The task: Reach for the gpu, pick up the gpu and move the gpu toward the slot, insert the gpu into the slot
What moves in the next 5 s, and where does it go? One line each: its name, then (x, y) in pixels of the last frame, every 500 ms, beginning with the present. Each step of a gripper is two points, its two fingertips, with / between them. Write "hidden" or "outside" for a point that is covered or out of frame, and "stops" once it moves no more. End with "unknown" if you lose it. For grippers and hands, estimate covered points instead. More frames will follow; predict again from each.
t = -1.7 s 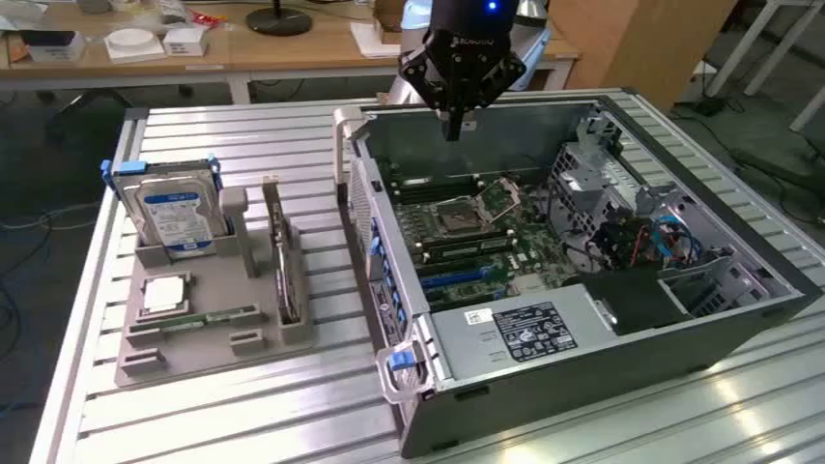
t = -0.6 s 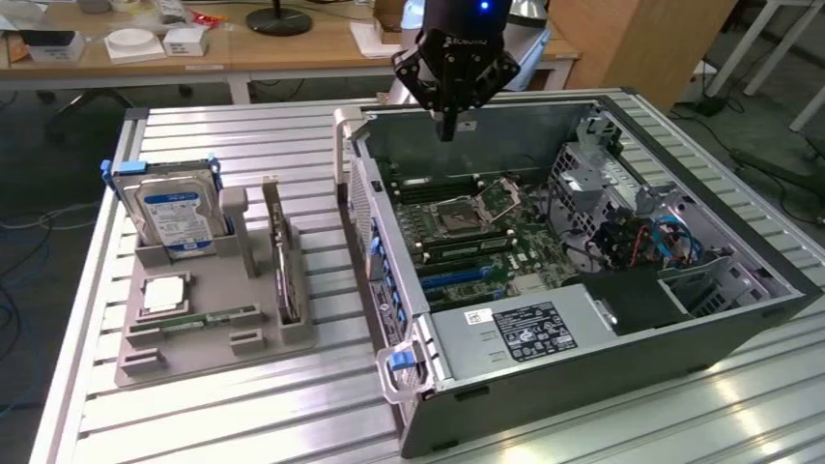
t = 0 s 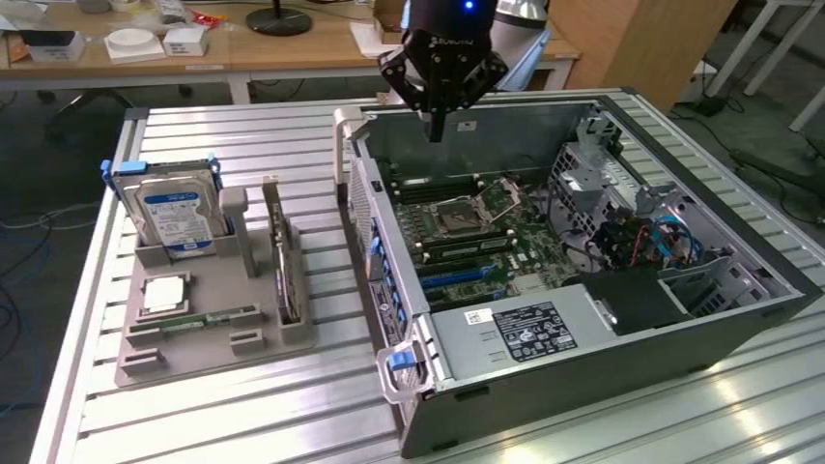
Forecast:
gripper: (432, 139)/(432, 139) (423, 140)/(423, 140) (415, 140)/(415, 140) (409, 141)/(408, 141) (403, 141)/(402, 142) (397, 142)/(397, 142) (391, 143)/(391, 143) (386, 143)/(386, 143) (381, 143)/(381, 143) (376, 144)/(375, 144) (370, 144)/(370, 144)

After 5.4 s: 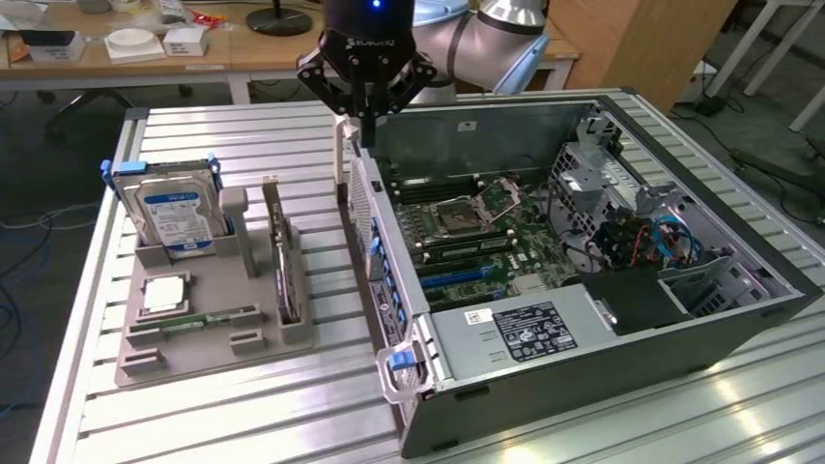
gripper: (366, 145)/(366, 145) (359, 145)/(359, 145) (352, 146)/(352, 146) (345, 147)/(345, 147) (338, 147)/(338, 147) (329, 148)/(329, 148) (320, 149)/(319, 149) (309, 150)/(309, 150) (300, 151)/(299, 151) (290, 152)/(290, 152) (280, 153)/(279, 153)

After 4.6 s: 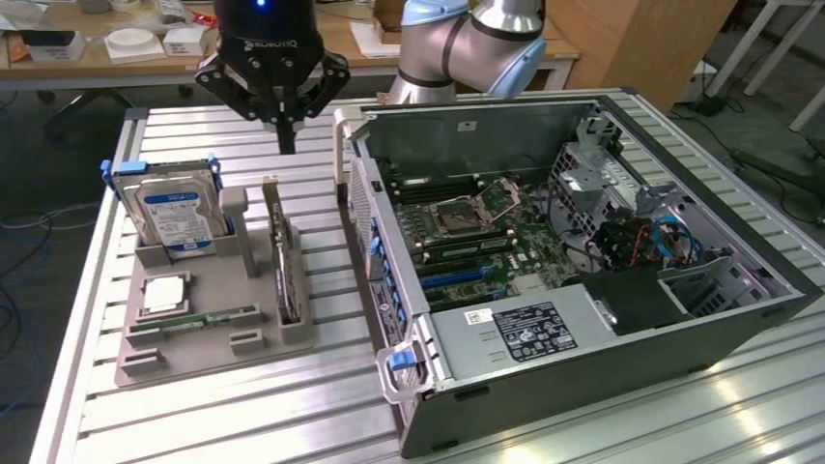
gripper: (288, 152)/(288, 152) (278, 153)/(277, 153) (268, 154)/(268, 154) (259, 155)/(259, 155) (251, 155)/(250, 155) (250, 155)/(249, 156) (250, 156)/(249, 156) (249, 156)/(249, 156) (260, 155)/(238, 156) (269, 153)/(228, 156) (274, 152)/(222, 156)

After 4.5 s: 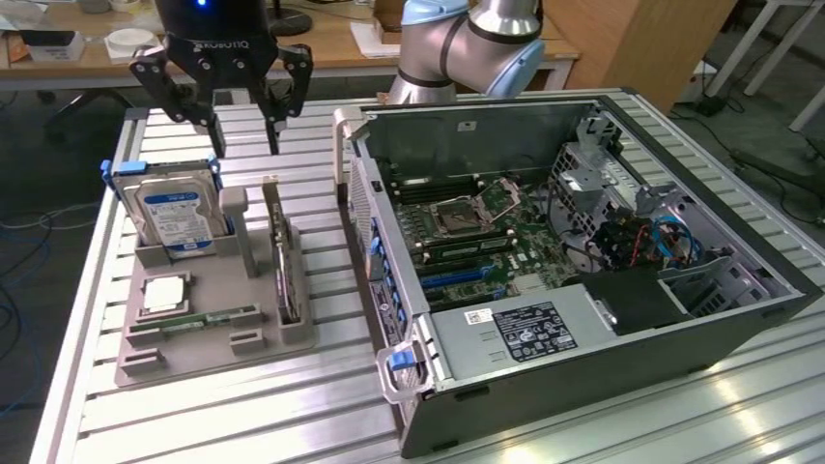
gripper: (269, 153)/(228, 156) (274, 152)/(222, 156) (275, 158)/(224, 163) (276, 165)/(225, 170) (277, 172)/(227, 177) (278, 179)/(229, 184) (279, 186)/(230, 191) (280, 193)/(232, 199) (281, 199)/(234, 206) (282, 206)/(235, 214) (283, 217)/(237, 225)

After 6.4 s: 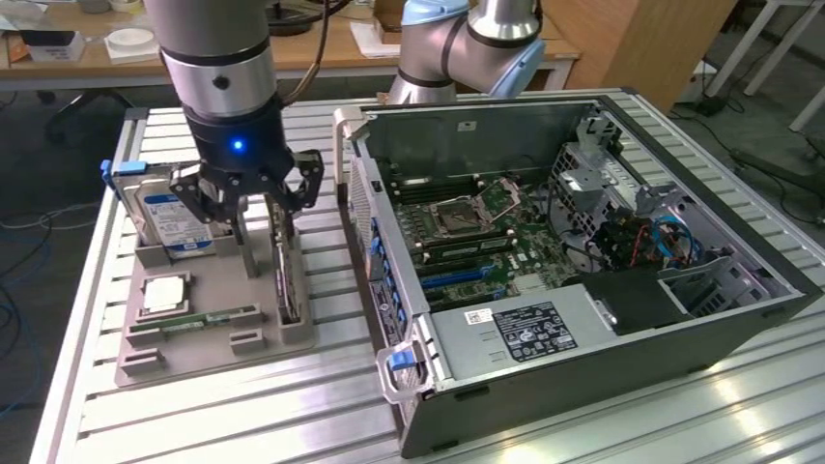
gripper: (289, 233)/(244, 240) (291, 238)/(246, 245) (293, 243)/(249, 250) (294, 248)/(251, 255) (295, 253)/(252, 260) (295, 257)/(253, 265) (296, 262)/(255, 269) (297, 266)/(256, 274) stops

